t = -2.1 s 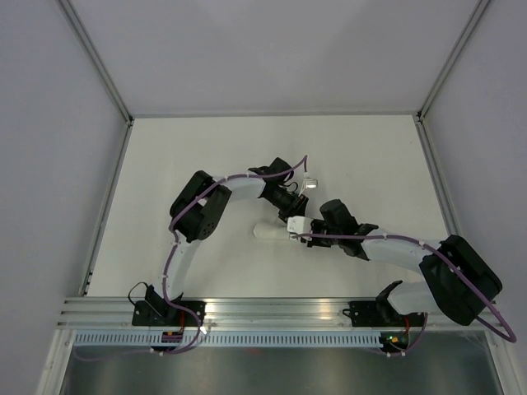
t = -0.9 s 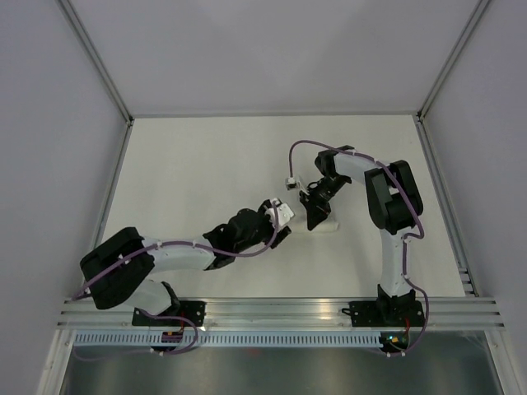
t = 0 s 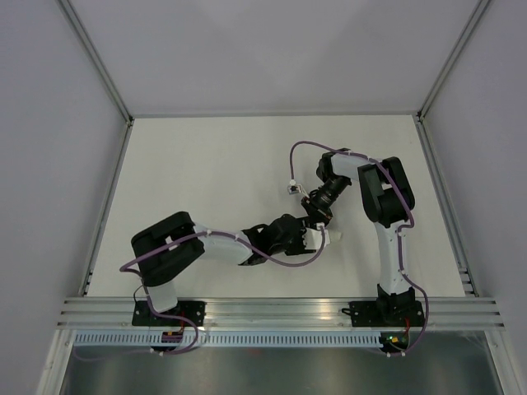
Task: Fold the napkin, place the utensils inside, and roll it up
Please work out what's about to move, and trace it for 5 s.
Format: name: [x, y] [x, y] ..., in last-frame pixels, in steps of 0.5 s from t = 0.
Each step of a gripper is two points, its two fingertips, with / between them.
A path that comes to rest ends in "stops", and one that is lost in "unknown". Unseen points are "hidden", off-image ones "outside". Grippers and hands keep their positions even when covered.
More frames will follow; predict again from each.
rolled white napkin: [301, 235] [301, 234] [304, 232] [317, 240] [310, 239] [303, 238] [299, 237] [300, 238] [299, 239] [296, 238] [296, 235]
robot's left gripper: [302, 225]/[305, 241] [302, 232]/[303, 237] [304, 231]/[305, 234] [317, 240]/[317, 243] [302, 238]/[302, 240] [301, 238]/[302, 239] [302, 238]/[302, 239] [302, 238]/[303, 240] [302, 241]/[302, 242] [298, 236]/[299, 238] [284, 205]/[286, 207]
robot's right gripper: [311, 237]/[311, 236] [311, 238]/[311, 235] [313, 224]/[317, 212] [332, 211]/[343, 195] [326, 210]/[337, 193] [330, 204]/[341, 186] [323, 239]/[326, 216] [313, 248]/[313, 228] [310, 244]/[310, 233] [308, 240]/[307, 233] [308, 238]/[307, 233]

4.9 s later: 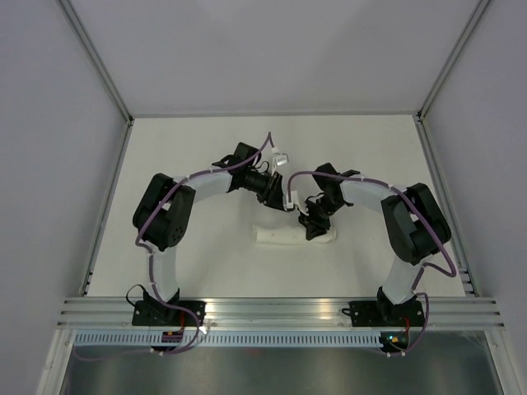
robot's left gripper: [287, 208]/[289, 210] [280, 209]/[283, 213] [293, 224]/[296, 231] [294, 229]/[296, 236] [296, 233]/[298, 239] [297, 234]/[299, 241] [297, 234]/[299, 241] [297, 235]/[299, 242] [299, 235]/[300, 240] [304, 238]/[305, 240] [304, 237]/[304, 239]
robot's right gripper: [308, 238]/[307, 233] [308, 236]/[307, 233] [310, 240]/[310, 238] [311, 240]/[311, 238] [312, 239]/[312, 238] [313, 239]/[312, 239] [313, 239]/[313, 239] [313, 239]/[313, 239] [313, 239]/[313, 238] [312, 235]/[313, 232] [322, 203]/[325, 197]

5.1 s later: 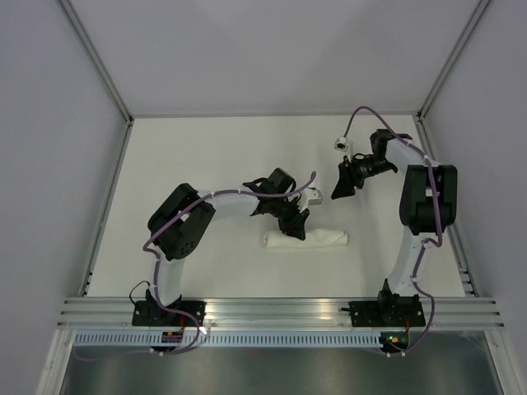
rolled white napkin: [306, 239] [306, 239] [304, 239] [301, 238] [294, 228] [290, 203] [293, 182] stops
robot's left gripper: [304, 237]/[304, 238] [303, 236]/[303, 237] [302, 237]/[302, 237] [298, 233]/[299, 236] [282, 192]/[285, 194] [256, 158]/[262, 159] [249, 157]/[255, 158] [249, 165]/[255, 167] [250, 168]/[256, 169] [251, 171]/[257, 172] [251, 173]/[257, 173]
robot's right gripper: [332, 197]/[335, 190] [330, 234]/[333, 215] [307, 248]/[306, 228] [303, 242]/[302, 234] [298, 233]/[298, 226] [287, 205]/[290, 200] [289, 180]/[295, 177] [290, 179]/[298, 175] [289, 182]/[299, 177] [284, 170]/[296, 165] [303, 160]/[317, 157]

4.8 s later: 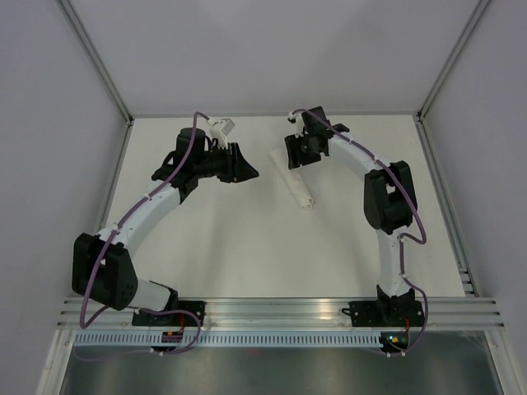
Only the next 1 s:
robot's left gripper: [252, 173]/[258, 174] [246, 171]/[253, 172] [238, 175]/[245, 177]
robot's right gripper: [291, 166]/[303, 163] [351, 149]/[370, 146] [375, 167]/[401, 164]

